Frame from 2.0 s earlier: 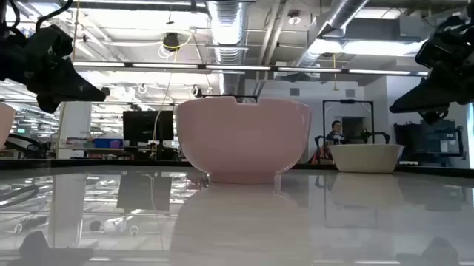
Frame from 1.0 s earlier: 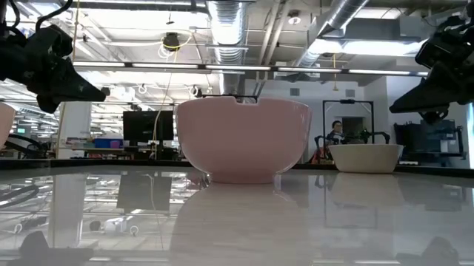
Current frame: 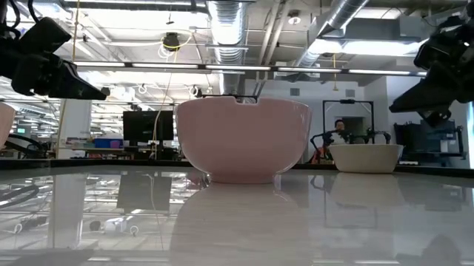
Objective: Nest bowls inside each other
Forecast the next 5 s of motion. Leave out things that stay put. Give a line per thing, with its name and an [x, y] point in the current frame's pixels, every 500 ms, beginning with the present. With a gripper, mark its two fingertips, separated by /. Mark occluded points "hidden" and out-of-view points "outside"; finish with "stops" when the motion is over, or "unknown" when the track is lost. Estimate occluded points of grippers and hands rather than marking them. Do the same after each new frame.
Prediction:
robot's left gripper: [104, 94]/[104, 94] [108, 78]/[108, 78] [109, 79]/[109, 79] [109, 81]/[109, 81] [109, 82]/[109, 82] [114, 56]/[114, 56] [116, 23]/[115, 16] [125, 1]/outside stops
robot's right gripper: [391, 109]/[391, 109] [388, 108]/[388, 108] [387, 108]/[387, 108] [386, 109]/[386, 109] [385, 109]/[385, 109] [372, 62]/[372, 65] outside/[362, 2] outside outside outside outside

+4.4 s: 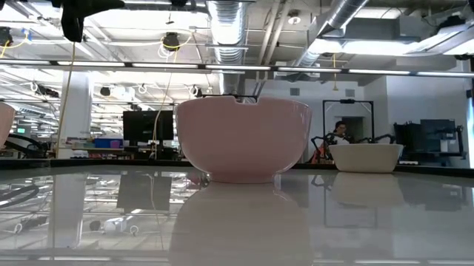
robot's left gripper: [125, 0]/outside outside [125, 0]/outside [125, 2]/outside [125, 0]/outside [106, 18]/[104, 6] outside outside outside outside [91, 99]/[91, 99]

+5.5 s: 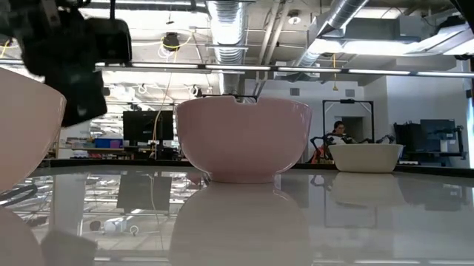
pale peach bowl: [4, 132] [3, 132] [3, 132] [2, 132] [20, 132] [37, 133] [98, 105] [159, 77] [212, 88] [235, 112] [241, 116]
robot's left gripper: [104, 106]/[104, 106] [108, 85]/[108, 85] [125, 66]/[125, 66] [126, 63]/[126, 63] [127, 64]/[127, 64] [127, 64]/[127, 64] [129, 66]/[129, 66] [135, 56]/[135, 56] [136, 54]/[136, 54] [138, 48]/[138, 48] [138, 47]/[138, 47]
robot's right gripper: outside outside outside outside outside outside [5, 7]/[5, 7] [150, 26]/[150, 26] [208, 59]/[208, 59] [224, 89]/[224, 89] [214, 87]/[214, 88]

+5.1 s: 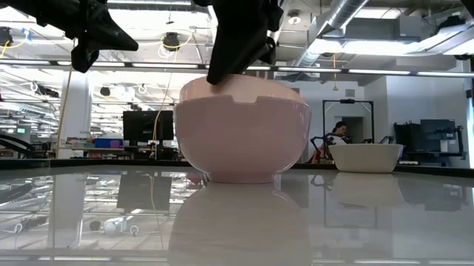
shallow white bowl: [366, 158] [366, 158] [366, 158] [366, 158] [366, 158] [366, 158] [366, 158] [366, 158] [367, 152] [342, 117] [305, 76]
robot's left gripper: [138, 47]/[138, 47] [138, 47]/[138, 47] [138, 47]/[138, 47] [138, 47]/[138, 47] [138, 47]/[138, 47] [141, 41]/[141, 41] [145, 51]/[145, 51] [150, 50]/[150, 50] [152, 46]/[152, 46] stops
robot's right gripper: [211, 85]/[213, 87] [219, 3]/[228, 22] outside [359, 36]/[365, 43] [379, 84]/[387, 87] [383, 113]/[393, 112] [365, 126]/[371, 125] [361, 148]/[367, 147] [356, 165]/[358, 165] [312, 102]/[312, 102] [283, 40]/[283, 40]

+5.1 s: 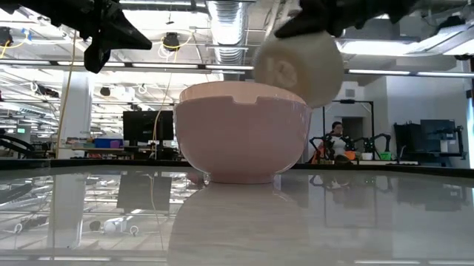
large pink notched bowl: [243, 139] [248, 137] [252, 137] [256, 137] stops
pale peach bowl: [242, 120] [248, 119] [252, 109] [256, 97] [257, 95] [258, 111] [258, 113] [258, 111] [258, 118] stops
shallow white bowl: [298, 69] [260, 87] [255, 85] [257, 77] [259, 76] [261, 91] [261, 90] [260, 87] [259, 101] stops
robot's left gripper: [152, 46]/[152, 46] [152, 45]/[152, 44] [154, 38]/[154, 38] stops
robot's right gripper: [274, 36]/[274, 36] [228, 86]/[228, 86] [227, 127]/[228, 128] [232, 79]/[236, 97] [238, 39]/[241, 63] [241, 86]/[249, 99] [237, 74]/[247, 93] [233, 63]/[237, 72] [225, 36]/[234, 51] [229, 84]/[238, 87] [242, 105]/[247, 108]

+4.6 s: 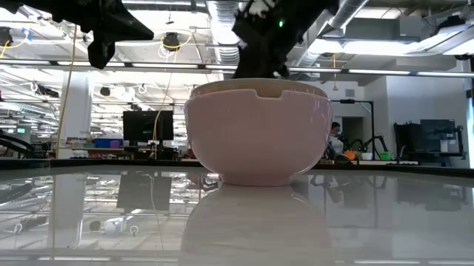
robot's right gripper: [231, 90]/[239, 93] [246, 111]/[250, 114] [255, 137]/[256, 139] [251, 153]/[253, 153] [255, 152]/[255, 152] [236, 103]/[236, 103] [238, 38]/[238, 38] [246, 66]/[246, 66] [253, 101]/[253, 104] [246, 26]/[248, 57] outside

